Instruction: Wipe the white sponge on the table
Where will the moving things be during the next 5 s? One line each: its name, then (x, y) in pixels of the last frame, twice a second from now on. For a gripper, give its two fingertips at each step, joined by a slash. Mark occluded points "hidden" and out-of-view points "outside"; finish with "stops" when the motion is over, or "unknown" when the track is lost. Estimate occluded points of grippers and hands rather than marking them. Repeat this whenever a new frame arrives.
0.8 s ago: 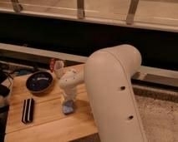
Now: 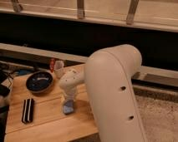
blue sponge: (68, 107) (68, 106) (68, 104) (69, 103) (69, 102) (68, 103) (68, 103) (67, 104) (67, 104) (69, 105) (69, 104)
robot's right gripper: (70, 102)/(72, 101) (66, 94)/(68, 93) (66, 92)/(68, 91) (67, 98)/(73, 96) (67, 95)/(69, 95) (65, 98)/(67, 97) (75, 98)/(76, 98) (72, 94)/(73, 94) (69, 96)/(70, 96) (73, 100)/(74, 100) (71, 98)/(73, 98)

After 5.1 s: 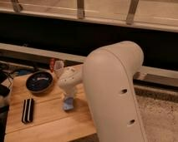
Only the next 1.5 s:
blue sponge: (68, 104) (59, 106) (63, 113) (71, 113)
robot's right gripper: (70, 98)/(71, 98) (61, 99)/(62, 99) (65, 106)/(66, 105) (73, 105)/(74, 105)

